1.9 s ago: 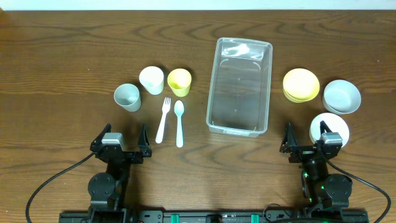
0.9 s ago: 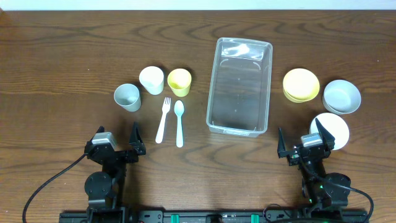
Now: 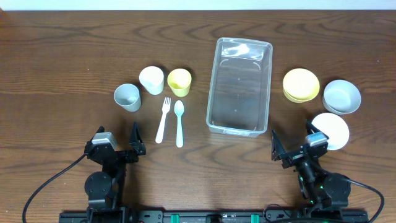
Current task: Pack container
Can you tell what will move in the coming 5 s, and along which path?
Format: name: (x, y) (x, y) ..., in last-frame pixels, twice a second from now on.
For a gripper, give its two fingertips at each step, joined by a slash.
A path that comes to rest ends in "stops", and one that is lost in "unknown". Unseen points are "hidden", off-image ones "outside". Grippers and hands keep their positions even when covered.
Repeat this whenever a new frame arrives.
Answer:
white bowl: (329, 131) (329, 131) (329, 131) (329, 131) (329, 130) (326, 102) (283, 65) (238, 58) (235, 66) (236, 69) (236, 69)
robot's right gripper: (273, 130)/(304, 121) (315, 100)/(354, 106) (318, 84)/(353, 93) (337, 119)/(367, 138) (328, 143)/(342, 154) (342, 139)/(342, 139) (296, 61)/(296, 61) (247, 64)/(248, 65) (268, 47)/(286, 54) (359, 89)/(374, 103) (349, 106)/(362, 121)

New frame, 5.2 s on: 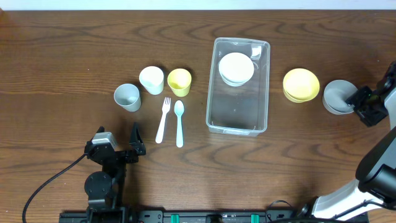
grey bowl: (342, 97) (324, 93) (273, 43) (236, 56) (238, 68) stops
yellow bowl: (301, 85) (301, 85) (301, 85) (301, 85) (301, 85) (301, 85) (301, 85) (300, 73) (256, 60) (238, 62) (238, 67)
robot's right gripper: (349, 106)/(361, 119) (350, 115)/(350, 115) (283, 48)/(283, 48) (247, 56)/(251, 57) (264, 51)/(279, 56) (327, 80)/(343, 92) (314, 95)/(317, 97) (323, 69)/(323, 69) (260, 49)/(260, 49) (249, 59)/(260, 64) (348, 64)/(363, 83)

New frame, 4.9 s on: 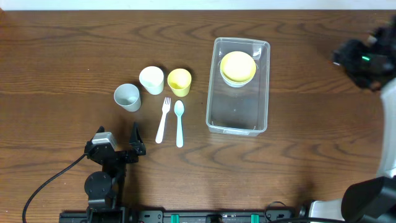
grey cup: (127, 97) (127, 97) (127, 97) (127, 97) (127, 97) (124, 100) (171, 69) (210, 84) (232, 94) stops
robot's left gripper: (104, 127)/(135, 124) (104, 127)/(136, 124) (85, 116)/(118, 106) (89, 94)/(115, 79) (102, 102)/(122, 92) (116, 109)/(117, 109) (179, 63)/(180, 63) (217, 91)/(218, 91) (214, 80)/(227, 87) (150, 54)/(171, 57) (137, 84)/(150, 81)
robot's right gripper: (339, 58)/(353, 74) (359, 71)/(378, 98) stops

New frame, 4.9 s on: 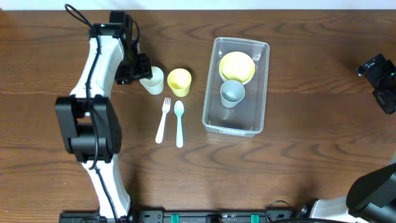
white cup: (152, 81) (154, 78) (186, 83) (218, 88) (230, 90) (229, 89) stops
yellow cup: (179, 82) (179, 82) (180, 82) (180, 82) (180, 82) (180, 82) (180, 83) (197, 60) (233, 77) (228, 85) (228, 84)
robot's left gripper: (133, 82)/(150, 79) (144, 78)/(145, 78) (219, 66)/(220, 67) (218, 81)/(219, 82) (209, 75)/(222, 83) (150, 60)/(168, 61) (169, 82)/(171, 82) (180, 58)/(181, 58) (220, 74)/(221, 74) (203, 76)/(219, 86) (151, 79)/(171, 85)

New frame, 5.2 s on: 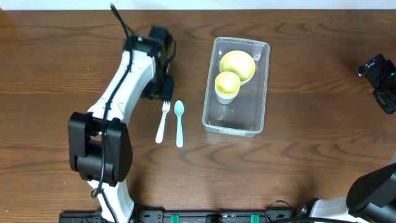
white plastic fork: (163, 120) (162, 120) (182, 100) (216, 82) (244, 104) (241, 109) stops
robot's left gripper: (147, 96)/(166, 100) (154, 120)/(167, 122) (161, 116)/(162, 116) (247, 74)/(249, 75) (247, 101)/(250, 103) (194, 75)/(212, 83) (169, 114)/(183, 116) (172, 124)/(182, 125) (179, 122)/(180, 122) (179, 96)/(183, 96) (173, 119)/(184, 120)

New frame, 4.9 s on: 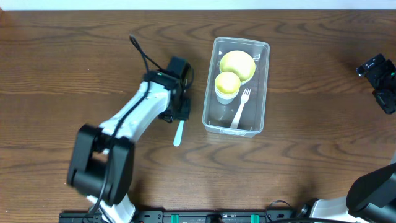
light blue plastic spoon: (181, 123) (181, 123) (185, 124) (172, 116) (221, 97) (242, 100) (244, 108) (246, 109) (248, 110) (250, 110) (252, 110)
robot's left gripper: (173, 116)/(183, 117) (175, 122)/(185, 124) (185, 122)/(187, 122) (172, 114)/(174, 114) (224, 78)/(225, 79) (245, 102)/(245, 102) (234, 87)/(250, 95) (176, 96)/(183, 97) (203, 110)/(208, 112) (175, 95)/(187, 97) (77, 99)/(127, 103)

